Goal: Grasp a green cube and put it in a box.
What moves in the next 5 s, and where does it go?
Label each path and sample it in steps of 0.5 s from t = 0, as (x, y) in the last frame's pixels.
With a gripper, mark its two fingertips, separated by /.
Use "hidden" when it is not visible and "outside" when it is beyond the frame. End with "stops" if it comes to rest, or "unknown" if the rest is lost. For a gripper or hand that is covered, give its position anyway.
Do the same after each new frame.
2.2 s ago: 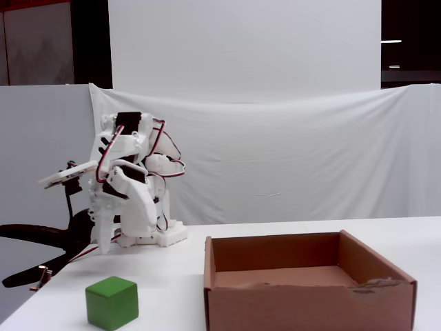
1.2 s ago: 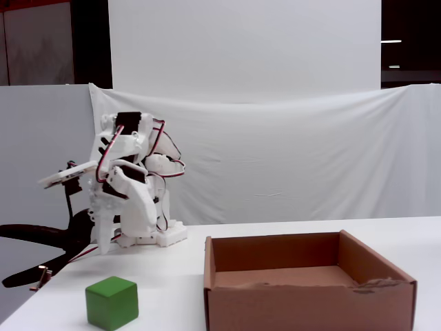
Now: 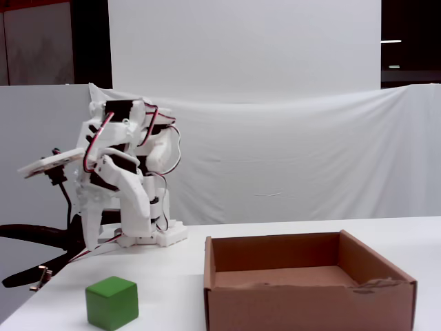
green cube: (112, 303) (112, 303) (112, 303) (112, 303) (112, 303) (111, 302) (107, 301) (103, 301) (138, 269) (197, 214) (240, 224)
white robot gripper: (91, 250)/(147, 218) (75, 258)/(121, 244) (70, 269)/(113, 268) (76, 283)/(121, 288) (86, 297)/(132, 307) (89, 300)/(128, 313) (89, 300)/(120, 314) (87, 300)/(115, 314) (121, 272)/(154, 279) (179, 224)/(220, 219) (224, 233)/(261, 228)

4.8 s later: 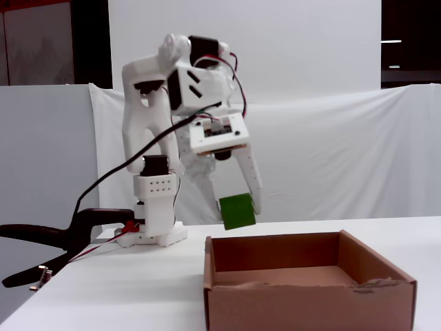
green cube: (237, 211) (245, 244) (244, 265) stops
white robot gripper: (222, 220)/(258, 214) (227, 252)/(265, 248) (227, 274)/(264, 272) (230, 270)/(268, 266) (192, 241)/(229, 237) (133, 223)/(163, 216) (117, 247)/(140, 243) (107, 254)/(126, 249) (104, 252)/(123, 248) stops

